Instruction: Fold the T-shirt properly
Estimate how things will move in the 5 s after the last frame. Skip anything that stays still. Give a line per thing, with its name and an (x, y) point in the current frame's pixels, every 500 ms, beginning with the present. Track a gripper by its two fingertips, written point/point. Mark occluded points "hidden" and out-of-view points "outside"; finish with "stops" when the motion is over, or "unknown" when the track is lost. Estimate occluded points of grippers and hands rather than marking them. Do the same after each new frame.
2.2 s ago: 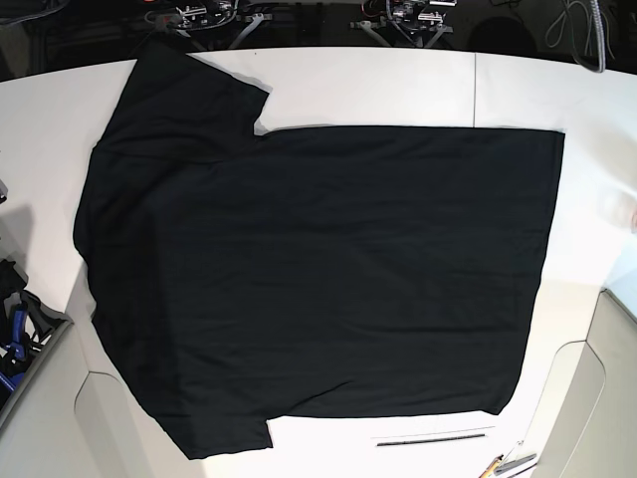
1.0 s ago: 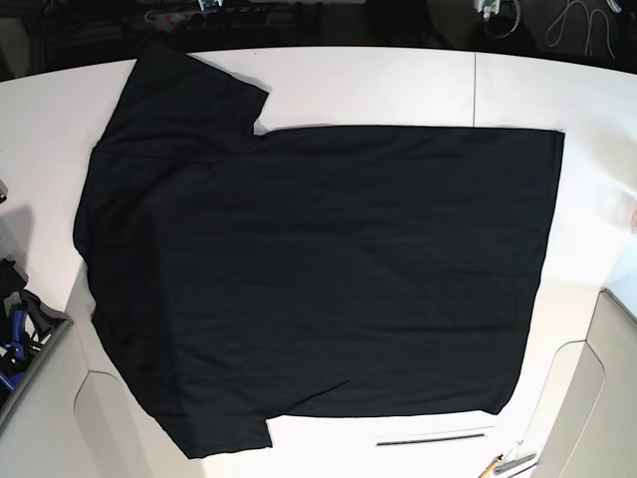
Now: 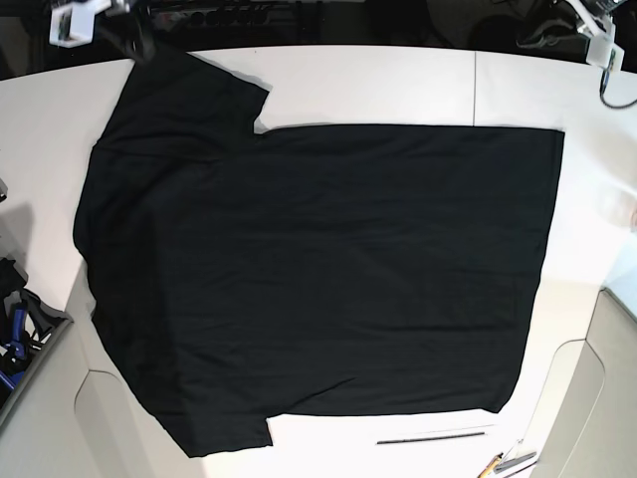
black T-shirt with sun print: (303, 261) (303, 261) (303, 261) (303, 261) (303, 261) (303, 261) (302, 259) (301, 256) (301, 253) (304, 250) (307, 246)
robot's left gripper: (515, 44)/(514, 43) (499, 83)/(498, 83) (509, 110)/(489, 100) (506, 114)/(486, 105) (502, 113)/(482, 104) (548, 147)/(527, 145) (572, 148)/(557, 154) (553, 147)/(539, 153) (551, 135)/(550, 135) (602, 88)/(602, 88) (619, 131)/(619, 131)
robot's right gripper: (152, 53)/(152, 53) (91, 132)/(91, 132) (92, 153)/(68, 147) (96, 143)/(75, 129) (128, 166)/(119, 158) (126, 163)/(126, 163) (126, 163)/(126, 163) (126, 163)/(126, 163) (113, 151)/(112, 150) (106, 88)/(105, 88) (105, 120)/(104, 120)

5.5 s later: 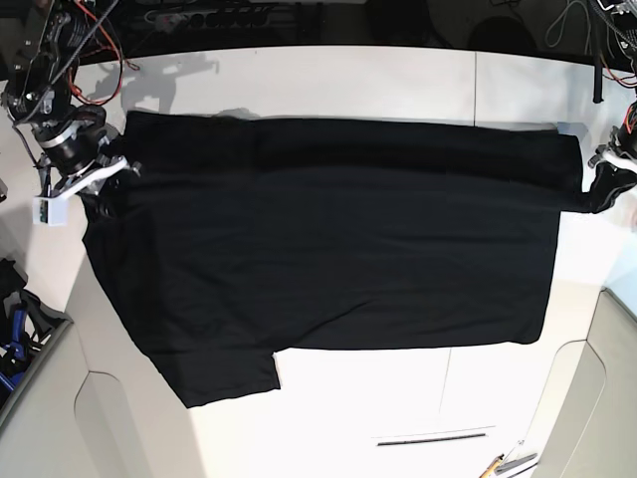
black T-shirt with sun print: (311, 243) (311, 248) (311, 248) (311, 248) (311, 248) (311, 249) (311, 249) (311, 249) (311, 249) (313, 243) (315, 215)
robot's left gripper: (591, 214)/(590, 214) (593, 210)/(592, 210) (608, 210)/(593, 212) (622, 210)/(608, 213) (623, 210)/(608, 214) (623, 210)/(608, 214) (623, 210)/(608, 214) (617, 215)/(604, 218) (533, 195)/(533, 195) (527, 165)/(527, 165) (525, 115)/(525, 115)
robot's right gripper: (119, 218)/(118, 218) (120, 236)/(119, 235) (121, 237)/(93, 232) (140, 133)/(115, 126) (139, 144)/(138, 143) (155, 203)/(154, 203) (201, 314)/(184, 316) (174, 292)/(171, 292) (125, 234)/(125, 234) (120, 188)/(120, 188) (130, 136)/(130, 136)

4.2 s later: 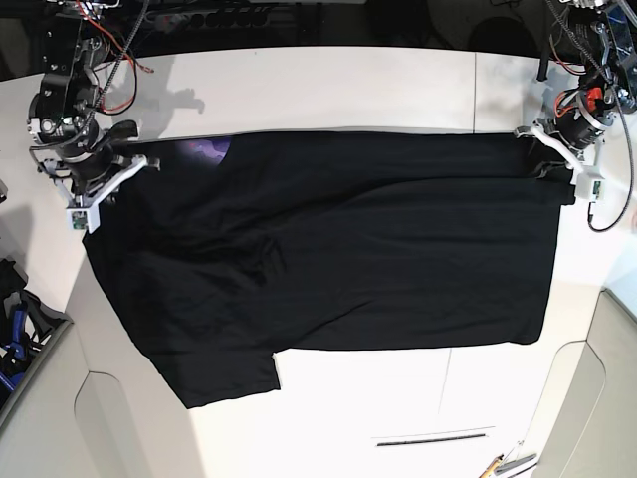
black T-shirt with sun print: (311, 249) (315, 239) (315, 199) (315, 190) stops
robot's left gripper: (522, 178)/(521, 178) (527, 144)/(526, 144) (530, 105)/(529, 105) (568, 106)/(560, 106) (588, 136)/(573, 136) (588, 136)/(573, 136) (589, 140)/(573, 139) (582, 234)/(563, 233) (579, 299)/(555, 305) (570, 288)/(549, 300) (542, 295)/(540, 296)
robot's right gripper: (118, 209)/(118, 209) (125, 175)/(125, 175) (121, 117)/(121, 117) (96, 148)/(96, 148) (66, 278)/(41, 276) (106, 297)/(89, 291) (132, 285)/(131, 285) (133, 287)/(132, 286) stops

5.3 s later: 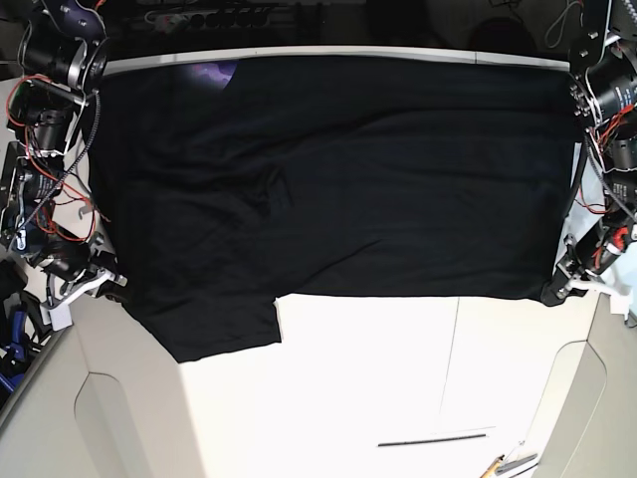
black T-shirt with sun print: (317, 187) (321, 166) (321, 134) (321, 132) (321, 132) (322, 131) (325, 129) stops
robot's left gripper: (546, 305)/(545, 306) (579, 251)/(578, 252) (591, 193)/(591, 193) (593, 186)/(586, 191) (594, 187)/(587, 192) (594, 187)/(587, 192) (593, 187)/(586, 192) (594, 188)/(587, 194) (604, 153)/(592, 161) (607, 136)/(596, 147) (580, 134)/(572, 145)
robot's right gripper: (132, 301)/(131, 300) (120, 244)/(118, 244) (90, 201)/(88, 201) (94, 205)/(75, 206) (124, 255)/(105, 255) (161, 229)/(160, 229) (192, 197)/(192, 198) (226, 94)/(208, 105) (207, 139)/(178, 154) (200, 154)/(173, 164) (200, 161)/(173, 171)

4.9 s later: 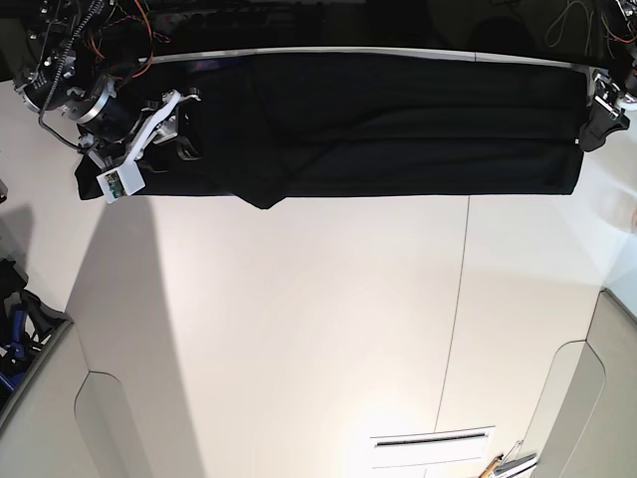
black T-shirt with sun print: (328, 126) (329, 127) (326, 128) (296, 129) (263, 129) (257, 129) (257, 129) (257, 128) (257, 128) (259, 128) (273, 134)
robot's left gripper: (586, 133)/(579, 144) (570, 145)/(560, 152) (562, 158)/(561, 159) (494, 166)/(492, 165) (351, 163)/(349, 161) (314, 153)/(311, 151) (308, 163)/(293, 150) (307, 167)/(290, 152) (314, 161)/(297, 146) (315, 168)/(298, 152) (399, 165)/(396, 164)
robot's right gripper: (200, 161)/(173, 171) (200, 161)/(173, 171) (195, 163)/(168, 172) (44, 183)/(18, 182) (54, 162)/(32, 158) (58, 165)/(36, 161) (58, 165)/(36, 161) (45, 161)/(22, 158) (80, 141)/(64, 132) (127, 154)/(114, 147) (130, 166)/(129, 165)

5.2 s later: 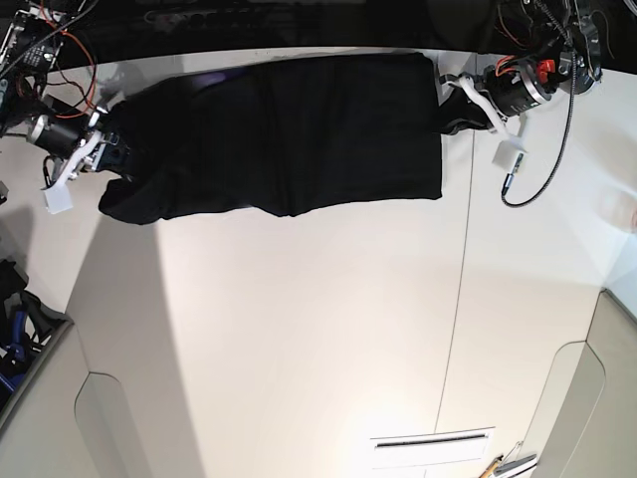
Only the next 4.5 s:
black T-shirt with sun print: (280, 136) (342, 142) (363, 142) (368, 143) (372, 144) (376, 145) (375, 145) (373, 144) (373, 145) (363, 161)
robot's left gripper: (430, 132)/(429, 131) (432, 127)/(431, 127) (432, 127)/(431, 127) (431, 129)/(431, 129) (431, 132)/(424, 130) (439, 133)/(433, 131) (522, 156)/(517, 155) (505, 170)/(505, 170) (342, 104)/(341, 103) (382, 112)/(382, 112)
robot's right gripper: (148, 180)/(147, 180) (311, 183)/(309, 184) (400, 163)/(398, 165) (399, 160)/(397, 162) (429, 156)/(419, 163) (465, 151)/(455, 160) (450, 199)/(440, 210) (385, 256)/(385, 256) (392, 216)/(392, 216) (354, 203)/(354, 203)

